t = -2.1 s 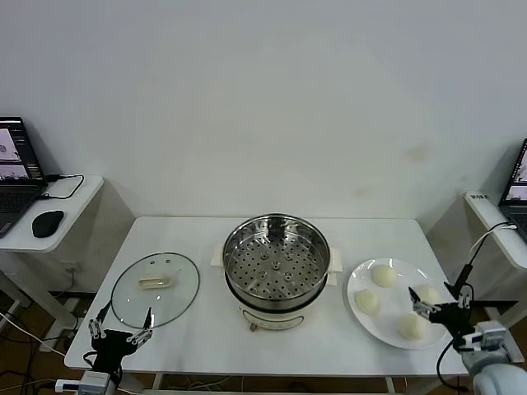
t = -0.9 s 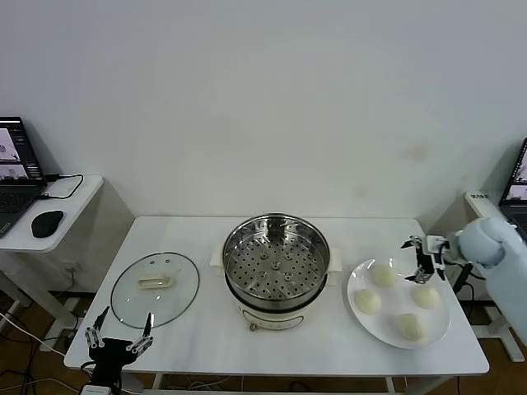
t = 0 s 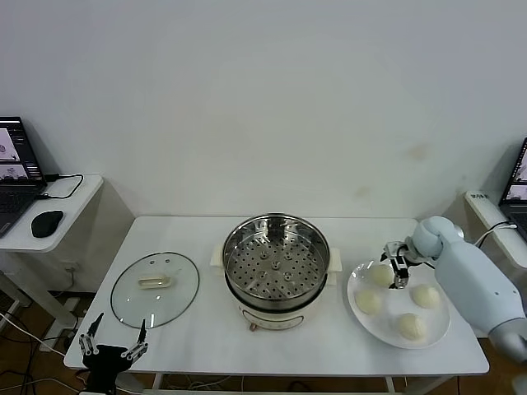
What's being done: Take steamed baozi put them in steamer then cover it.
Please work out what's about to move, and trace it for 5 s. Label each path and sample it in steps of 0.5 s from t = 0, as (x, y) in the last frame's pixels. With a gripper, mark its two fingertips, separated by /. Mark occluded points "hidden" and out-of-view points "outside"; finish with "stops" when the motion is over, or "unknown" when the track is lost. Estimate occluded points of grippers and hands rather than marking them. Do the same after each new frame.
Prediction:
white baozi: (384, 276) (380, 273) (373, 251) (332, 212) (284, 199) (268, 217) (266, 233) (269, 240) stops
robot's left gripper: (103, 313)/(144, 319) (103, 312)/(144, 319) (105, 310)/(146, 316) (92, 308)/(134, 313) (82, 315)/(125, 318) (80, 318)/(122, 321) (81, 320)/(124, 322) (83, 321)/(125, 322) (85, 320)/(127, 322) (92, 316)/(134, 319) (101, 315)/(143, 319)
robot's right gripper: (383, 262)/(390, 288) (382, 265)/(386, 284) (379, 244)/(383, 264) (325, 189)/(334, 209) (267, 194)/(287, 208) (257, 216)/(280, 223) (255, 235)/(278, 239) (259, 243)/(284, 247) (260, 227)/(288, 236) (286, 190)/(310, 213) (360, 208)/(369, 238)

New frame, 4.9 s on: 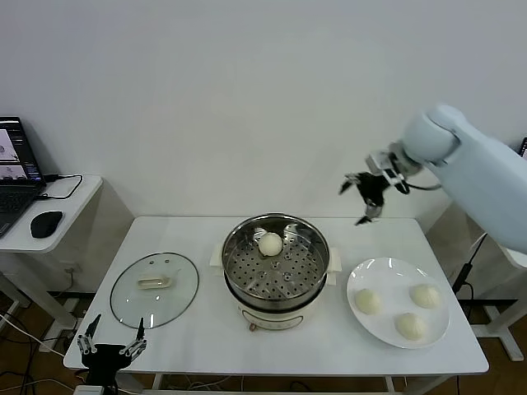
white baozi: (367, 301) (367, 301) (367, 301) (367, 301) (367, 301) (372, 294) (376, 287) (371, 259) (328, 222) (270, 229) (252, 254)
robot's left gripper: (100, 314)/(142, 318) (102, 321)/(144, 324) (103, 322)/(144, 325) (106, 324)/(145, 327) (109, 326)/(148, 329) (110, 325)/(149, 329) (114, 321)/(153, 325) (114, 313)/(153, 318) (104, 308)/(144, 313) (101, 303)/(142, 307) (103, 302)/(145, 306)
robot's right gripper: (348, 198)/(360, 228) (381, 247)/(388, 278) (377, 276)/(384, 305) (371, 285)/(378, 313) (369, 288)/(376, 316) (367, 292)/(373, 315) (373, 286)/(378, 307) (376, 248)/(380, 270) (324, 208)/(328, 230) (265, 227)/(269, 248) (249, 253)/(254, 273)

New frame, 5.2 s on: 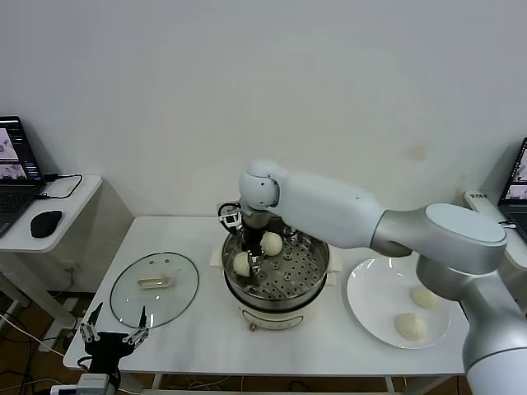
white baozi: (411, 326) (411, 326) (411, 326) (411, 326) (411, 326) (411, 326) (411, 326) (411, 325) (410, 324) (408, 294) (356, 240)
robot's left gripper: (102, 302)/(144, 306) (103, 301)/(144, 305) (107, 303)/(149, 307) (112, 308)/(153, 313) (114, 314)/(155, 319) (115, 314)/(154, 320) (120, 315)/(158, 320) (119, 316)/(158, 322) (119, 316)/(158, 321) (119, 312)/(158, 316) (108, 309)/(148, 312)
robot's right gripper: (247, 257)/(252, 277) (245, 249)/(252, 276) (282, 222)/(290, 251) (361, 244)/(371, 275) (396, 277)/(408, 308) (407, 299)/(419, 330) (413, 310)/(425, 341) (408, 313)/(419, 343) (409, 316)/(417, 339) (411, 293)/(417, 315) (356, 231)/(365, 252)

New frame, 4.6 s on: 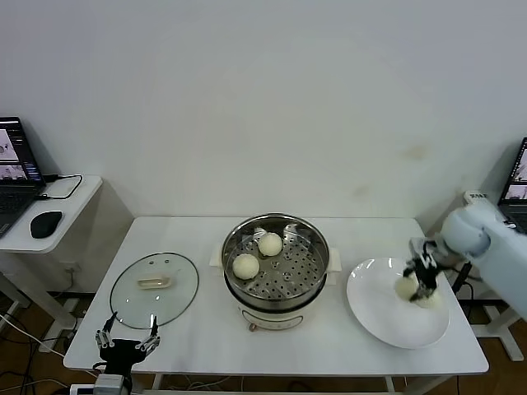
white baozi: (408, 287) (343, 229) (296, 228) (276, 237) (275, 254) (274, 272) (272, 286) stops
robot's left gripper: (117, 311)/(156, 316) (106, 310)/(146, 313) (100, 310)/(141, 313) (97, 309)/(138, 311) (99, 306)/(140, 308) (103, 305)/(144, 308) (106, 307)/(146, 309) (105, 306)/(145, 308) (110, 305)/(149, 308) (117, 305)/(156, 310) (117, 314)/(155, 318)
robot's right gripper: (405, 282)/(412, 303) (340, 222)/(351, 243) (277, 214)/(295, 232) (263, 236)/(286, 248) (264, 254)/(289, 259) (262, 274)/(286, 275) (260, 290)/(285, 290) (253, 289)/(287, 291) (268, 235)/(298, 252) (347, 211)/(362, 242) (403, 246)/(413, 276)

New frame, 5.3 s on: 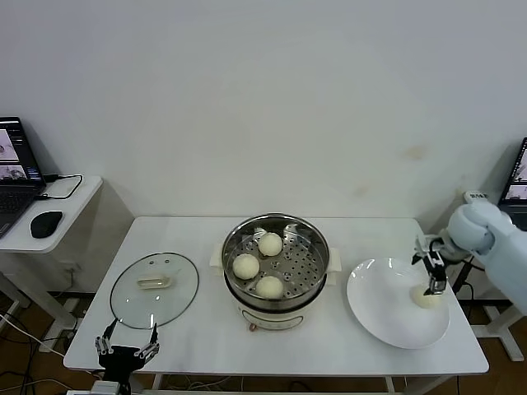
white baozi: (425, 296) (425, 296) (425, 296) (425, 296) (416, 284) (395, 256) (373, 228) (323, 233) (295, 241) (298, 254) (300, 260)
robot's left gripper: (117, 318)/(156, 323) (118, 322)/(156, 327) (119, 322)/(156, 328) (121, 323)/(158, 329) (123, 324)/(160, 329) (125, 317)/(162, 322) (117, 310)/(155, 316) (112, 301)/(151, 307) (114, 296)/(153, 301) stops
robot's right gripper: (415, 264)/(425, 294) (421, 278)/(429, 307) (422, 283)/(430, 311) (423, 283)/(431, 311) (427, 289)/(431, 305) (425, 270)/(428, 286) (375, 224)/(378, 240) (307, 215)/(311, 231) (295, 237)/(300, 252) (297, 248)/(302, 262) (299, 249)/(306, 269)

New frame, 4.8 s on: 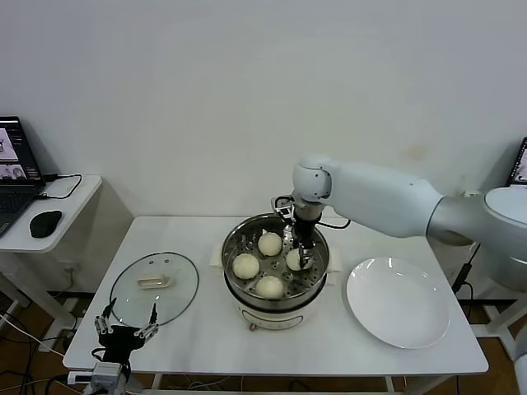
robot's left gripper: (116, 297)/(155, 303) (118, 294)/(156, 300) (120, 295)/(158, 301) (118, 288)/(157, 293) (112, 277)/(151, 284) (125, 261)/(153, 279) (146, 263)/(154, 284) (144, 266)/(147, 286) (144, 264)/(146, 284) (146, 259)/(148, 280) (146, 255)/(149, 275)
robot's right gripper: (299, 253)/(304, 268) (302, 237)/(310, 263) (300, 198)/(300, 227) (352, 148)/(329, 173) (401, 185)/(369, 194) (426, 249)/(394, 249) (434, 275)/(401, 273) (437, 286)/(403, 284) (440, 290)/(406, 288) stops

